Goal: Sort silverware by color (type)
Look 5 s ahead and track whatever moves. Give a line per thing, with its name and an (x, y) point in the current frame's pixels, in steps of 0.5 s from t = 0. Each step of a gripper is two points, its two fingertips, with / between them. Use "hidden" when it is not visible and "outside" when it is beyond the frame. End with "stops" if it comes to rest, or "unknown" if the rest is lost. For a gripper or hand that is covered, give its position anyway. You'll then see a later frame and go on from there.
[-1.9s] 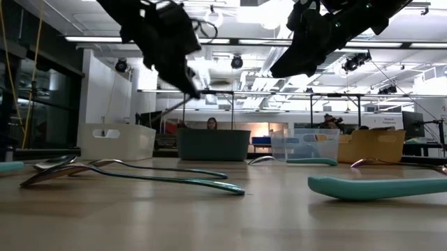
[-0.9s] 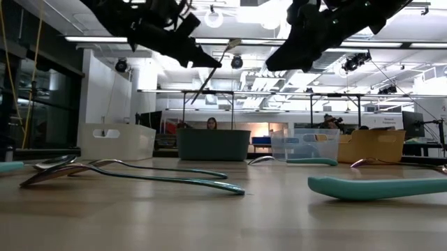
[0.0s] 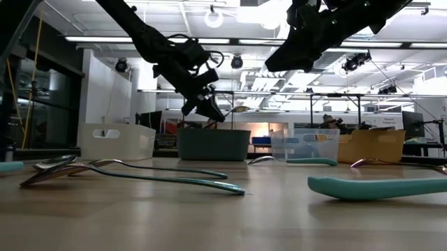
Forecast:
robot's left gripper: (223, 120)/(223, 120) (217, 125)/(216, 127) (218, 99)/(217, 101) (216, 70)/(214, 66) (203, 54)/(203, 51) (202, 53)/(202, 50) (192, 43)/(192, 39) (191, 29)/(190, 24) (192, 21)/(191, 15) (193, 18)/(192, 14) (193, 22)/(192, 17)

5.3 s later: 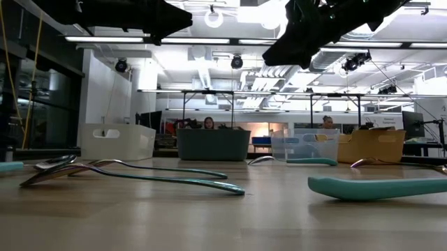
robot's left gripper: (193, 22)/(192, 17) (193, 22)/(192, 16) (192, 30)/(193, 25) (192, 25)/(193, 19) (193, 25)/(193, 18) (193, 25)/(193, 18) (193, 25)/(193, 18) (190, 39)/(189, 34) (189, 38)/(187, 32) (189, 39)/(188, 32) (170, 49)/(166, 43)

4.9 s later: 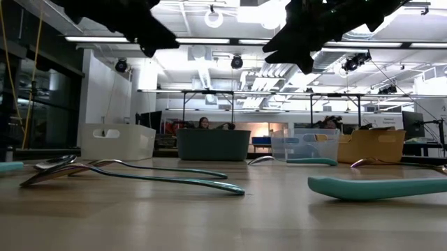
teal-handled fork: (31, 165) (31, 165) (31, 165) (31, 165) (31, 165) (31, 165) (41, 156) (93, 111) (144, 66) (198, 32) (222, 32)
robot's left gripper: (179, 45)/(176, 39) (134, 54)/(125, 45) (62, 50)/(61, 39) (29, 55)/(40, 46) (19, 123)/(38, 120) (23, 157)/(41, 158) (13, 176)/(29, 178) (37, 163)/(39, 163) (117, 84)/(118, 83) (206, 16)/(206, 15) (224, 22)/(224, 20)
robot's right gripper: (264, 51)/(265, 61) (264, 52)/(265, 61) (267, 58)/(268, 66) (267, 57)/(269, 67) (268, 59)/(270, 69) (268, 62)/(270, 71) (269, 63)/(271, 72) (271, 66)/(273, 75) (267, 60)/(269, 69) (255, 23)/(256, 36) (250, 16)/(251, 31)

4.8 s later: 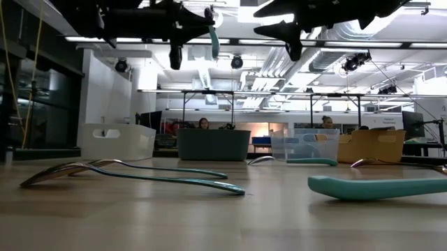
teal-handled fork: (213, 33) (235, 29) (237, 26) (244, 25) (253, 26) (267, 35) (286, 49) (305, 63) (303, 94) (302, 125) (302, 144)
robot's left gripper: (215, 26)/(215, 24) (236, 15)/(236, 13) (239, 10)/(239, 8) (239, 6)/(240, 5) (236, 13)/(237, 4) (198, 17)/(199, 6) (192, 10)/(192, 0) stops
robot's right gripper: (253, 17)/(254, 31) (241, 4)/(242, 30) (236, 15)/(240, 40) (229, 19)/(231, 41) (235, 28)/(235, 34) (293, 42)/(293, 46) (322, 23)/(322, 27) (297, 64)/(300, 66) (304, 131)/(307, 131) (306, 145)/(309, 145) (306, 144)/(309, 145)

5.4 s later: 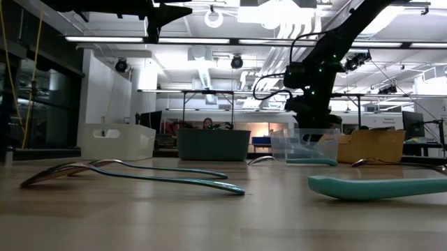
teal-handled spoon: (395, 188) (395, 188) (395, 188) (395, 188) (395, 188) (395, 188) (395, 188) (395, 188) (384, 132) (354, 88) (301, 53)
robot's right gripper: (303, 144)/(311, 146) (299, 89)/(305, 96) (296, 22)/(297, 37) (295, 15)/(295, 32) outside/(346, 17) outside/(413, 120) outside/(420, 181) outside/(441, 203) outside (379, 101)/(378, 102) (283, 45)/(283, 45)

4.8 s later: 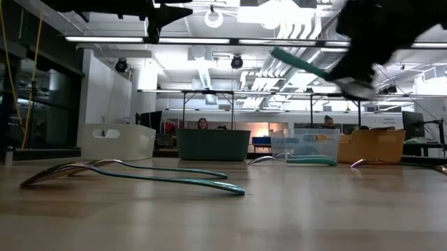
teal-handled spoon: (324, 74) (275, 29) (269, 26) (298, 92) (304, 127) (305, 136) (305, 136) (305, 136) (305, 137) (304, 145) (304, 153)
robot's right gripper: (326, 82)/(326, 82) (271, 34)/(271, 34) (269, 34)/(269, 34) (297, 92)/(297, 92) (306, 137)/(306, 137) (307, 137)/(307, 137) (306, 137)/(306, 137) (306, 137)/(306, 137) (306, 137)/(306, 137) (302, 133)/(306, 134) (295, 50)/(298, 60)

